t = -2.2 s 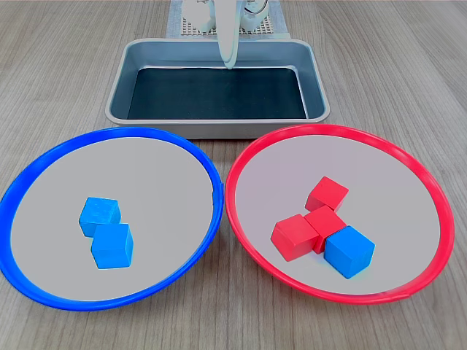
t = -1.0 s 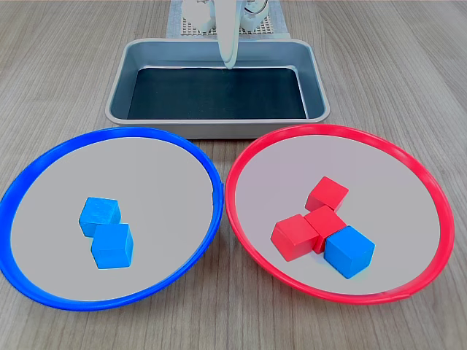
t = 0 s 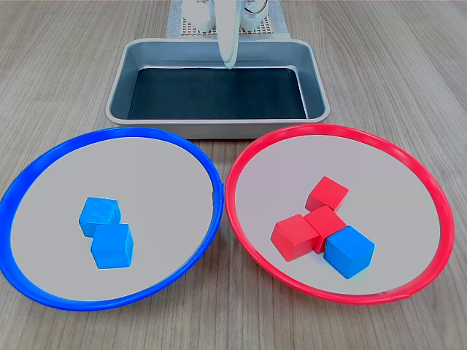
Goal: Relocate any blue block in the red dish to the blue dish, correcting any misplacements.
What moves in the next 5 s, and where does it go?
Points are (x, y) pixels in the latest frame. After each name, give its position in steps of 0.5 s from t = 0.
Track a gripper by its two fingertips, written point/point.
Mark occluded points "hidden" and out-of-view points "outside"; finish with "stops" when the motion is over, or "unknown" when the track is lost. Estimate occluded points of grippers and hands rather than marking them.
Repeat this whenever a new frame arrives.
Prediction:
white robot gripper: (227, 62)/(230, 68) (227, 62)/(230, 68) (226, 57)/(230, 64) (229, 64)/(238, 70) (238, 99)/(259, 102) (247, 134)/(280, 134) (259, 160)/(306, 151) (290, 174)/(348, 158) (312, 202)/(369, 182) (316, 230)/(371, 206) (320, 246)/(378, 221)

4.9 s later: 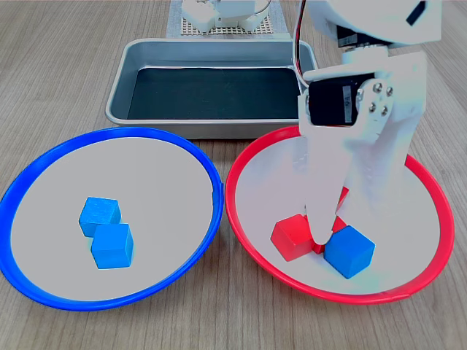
blue cube: (350, 252) (350, 252) (354, 242) (359, 230) (376, 193) (411, 118) (271, 50) (226, 102) (180, 155) (148, 193) (138, 210)
red cube: (324, 228) (324, 228) (323, 226) (321, 222) stops
white robot gripper: (321, 242)/(377, 217) (316, 263)/(379, 236) (327, 260)/(379, 231) (341, 252)/(379, 221) (366, 216)/(395, 191) (406, 141)/(433, 130) (263, 68)/(292, 78) (215, 123)/(248, 124) (166, 177)/(204, 169) (133, 213)/(173, 199) (146, 185)/(174, 178)

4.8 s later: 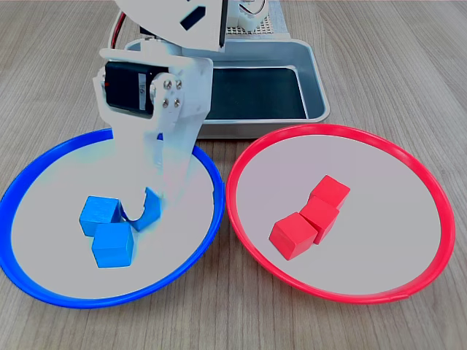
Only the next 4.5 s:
white robot gripper: (133, 219)/(169, 204) (165, 136)/(181, 138) outside outside (221, 32)/(227, 39) (222, 46)/(227, 51) (222, 59)/(226, 63) stops

